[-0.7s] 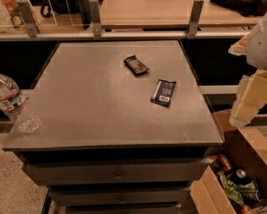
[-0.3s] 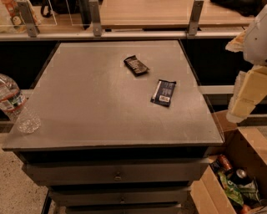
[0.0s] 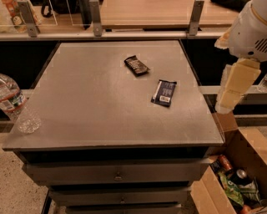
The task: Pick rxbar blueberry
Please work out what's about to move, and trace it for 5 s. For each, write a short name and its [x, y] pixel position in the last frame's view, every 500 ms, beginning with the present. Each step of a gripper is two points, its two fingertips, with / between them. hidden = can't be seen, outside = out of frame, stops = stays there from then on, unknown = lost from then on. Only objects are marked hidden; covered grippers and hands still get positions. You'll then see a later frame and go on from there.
robot gripper with yellow fingers: [222, 111]/[217, 45] [204, 101]/[200, 44] [191, 98]/[190, 47] [184, 100]/[184, 53] [179, 104]/[180, 60] [175, 109]/[174, 65] [171, 112]/[170, 69] [167, 113]/[166, 75] [165, 109]/[164, 81] [165, 105]/[164, 85] [164, 102]/[164, 85]

